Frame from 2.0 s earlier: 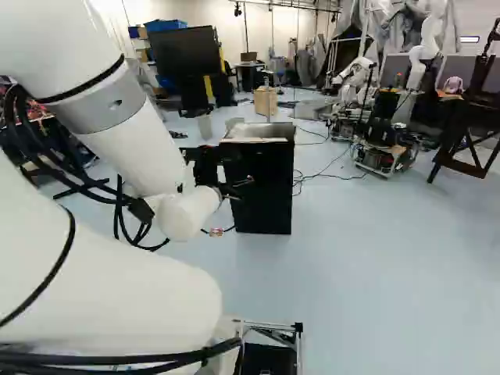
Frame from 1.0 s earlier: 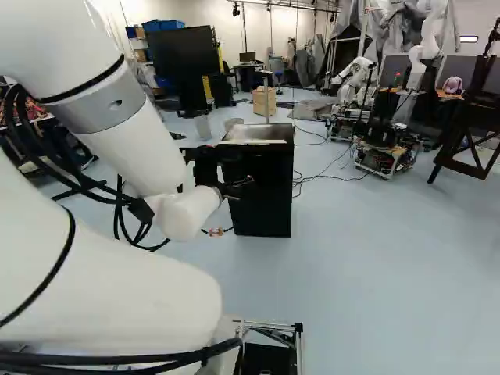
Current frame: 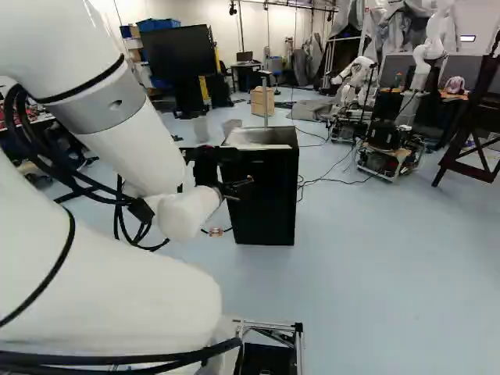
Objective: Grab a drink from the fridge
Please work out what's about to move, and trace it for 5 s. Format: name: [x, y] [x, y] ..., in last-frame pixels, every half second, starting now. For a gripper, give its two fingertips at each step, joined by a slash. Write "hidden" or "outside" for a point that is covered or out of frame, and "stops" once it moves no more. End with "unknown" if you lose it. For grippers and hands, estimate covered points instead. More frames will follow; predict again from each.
black mini fridge door: [261, 196] [264, 200] [269, 203] [274, 206] [279, 208] stops
robot's right gripper: [216, 177]/[251, 178] [216, 177]/[251, 178] [216, 177]/[251, 178] [216, 177]/[251, 178] [216, 177]/[251, 178] [215, 177]/[250, 178] [216, 173]/[250, 177] [218, 168]/[250, 175] [220, 165]/[251, 176] [224, 167]/[252, 180] [226, 170]/[252, 184]

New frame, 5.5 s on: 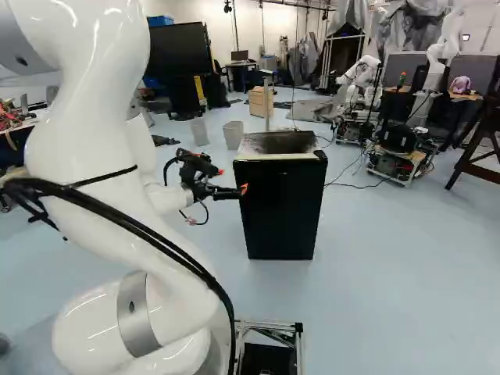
robot's right gripper: [226, 174]/[249, 187] [225, 177]/[245, 190] [223, 173]/[241, 187] [222, 168]/[238, 184] [225, 165]/[239, 181] [228, 163]/[242, 180] [231, 162]/[245, 180] [233, 162]/[246, 179] stops

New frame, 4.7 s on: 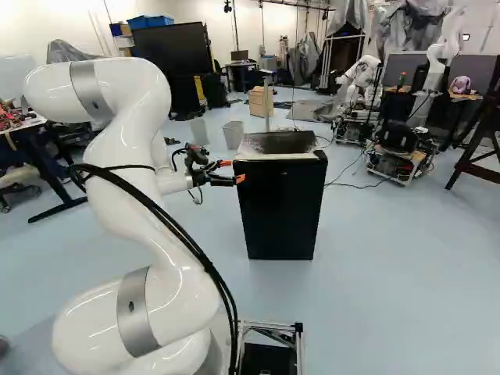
black mini fridge door: [280, 209] [280, 209] [280, 209] [280, 210] [280, 213] [280, 215] [281, 217] [282, 219] [283, 221] [285, 225] [290, 228]
robot's right gripper: [233, 164]/[247, 177] [235, 163]/[249, 177] [238, 163]/[251, 177] [238, 165]/[252, 178] [236, 170]/[251, 182] [235, 174]/[250, 186] [236, 177]/[252, 189] [240, 181]/[256, 193] [245, 184]/[261, 196] [251, 190]/[267, 203] [259, 196]/[275, 211]

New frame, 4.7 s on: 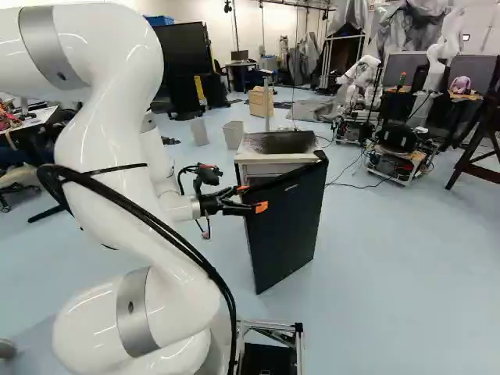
black mini fridge door: [287, 226] [291, 229] [296, 233] [302, 237] [308, 238] [316, 240] [325, 241] [335, 241] [344, 241] stops
robot's right gripper: [254, 192]/[270, 206] [264, 199]/[279, 215] [275, 207]/[290, 226] [289, 216]/[302, 239] [304, 219]/[314, 246] [317, 218]/[323, 247] [333, 216]/[334, 247] [350, 214]/[348, 246] [366, 213]/[361, 245] [359, 212]/[358, 244] [339, 201]/[352, 228]

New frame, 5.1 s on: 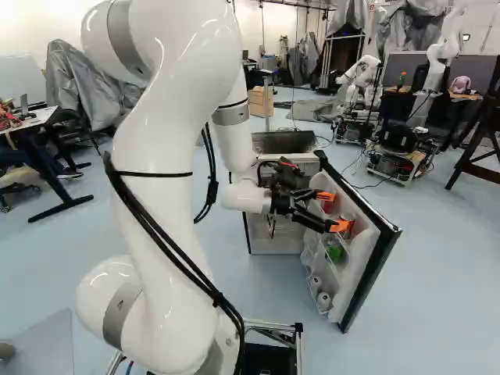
robot's right gripper: [334, 200]/[349, 225] [307, 192]/[331, 210] [286, 184]/[313, 195] [270, 180]/[298, 185] [253, 185]/[281, 185] [245, 191]/[274, 189] [250, 195]/[277, 194] [258, 198]/[284, 198] [265, 200]/[291, 200] [267, 202]/[292, 203] [266, 205]/[291, 204]

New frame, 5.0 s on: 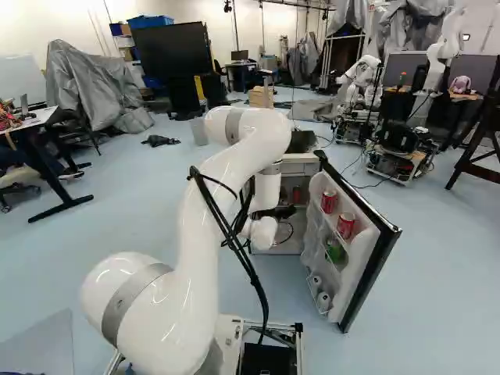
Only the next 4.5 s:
robot's right gripper: [267, 205]/[291, 204] [261, 208]/[285, 206] [257, 210]/[280, 206] [259, 207]/[281, 203] [258, 204]/[280, 199] [256, 202]/[277, 196] [255, 201]/[276, 196] stops

